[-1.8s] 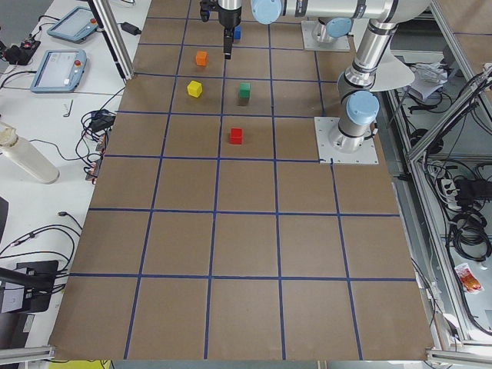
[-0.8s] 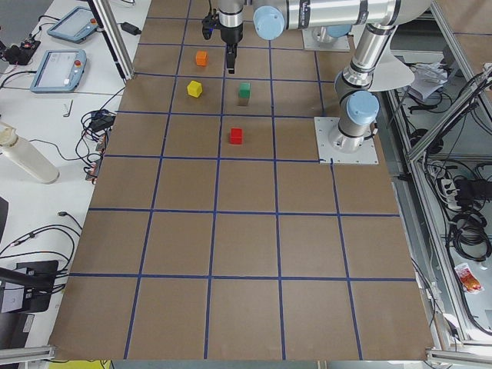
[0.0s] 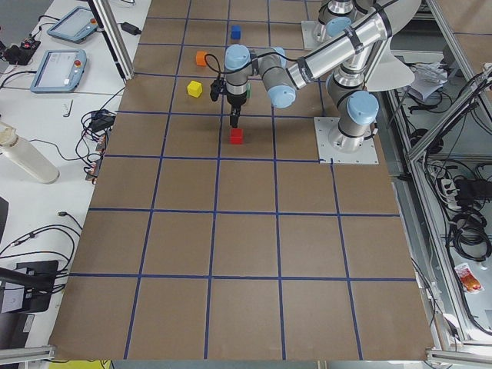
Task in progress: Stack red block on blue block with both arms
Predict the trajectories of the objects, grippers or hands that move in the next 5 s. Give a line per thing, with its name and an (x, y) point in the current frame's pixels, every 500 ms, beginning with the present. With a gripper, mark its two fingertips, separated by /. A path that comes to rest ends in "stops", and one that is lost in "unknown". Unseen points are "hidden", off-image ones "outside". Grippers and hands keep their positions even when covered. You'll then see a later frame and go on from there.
red block: (236, 136) (235, 137) (233, 137) (230, 117) (226, 93) (223, 68) (225, 66) stops
black robot gripper: (234, 128)/(234, 123) (234, 133)/(234, 128) (234, 139)/(234, 133) (231, 120)/(231, 114) (227, 95)/(227, 90) (224, 71)/(224, 65) (226, 66)/(226, 61) (229, 67)/(229, 62) (224, 71)/(223, 66) (218, 75)/(216, 69) (221, 76)/(220, 71)

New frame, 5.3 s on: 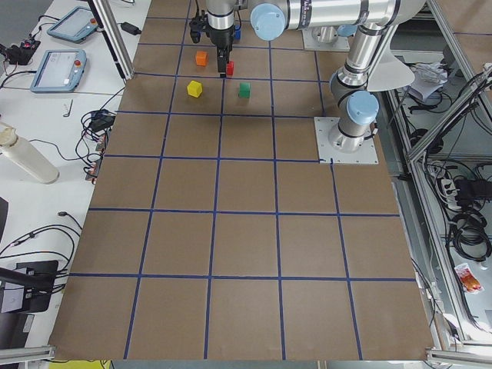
red block: (228, 68) (228, 68) (228, 67) hidden hidden hidden hidden (234, 25) stops

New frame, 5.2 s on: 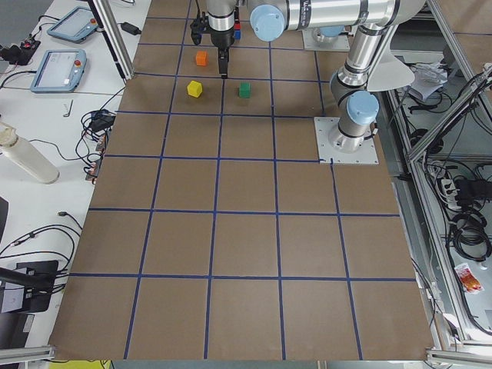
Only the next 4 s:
black robot gripper: (224, 79)/(223, 74) (224, 79)/(223, 74) (224, 79)/(223, 74) (224, 77)/(223, 72) (224, 74)/(223, 68) (225, 64)/(224, 58) stops

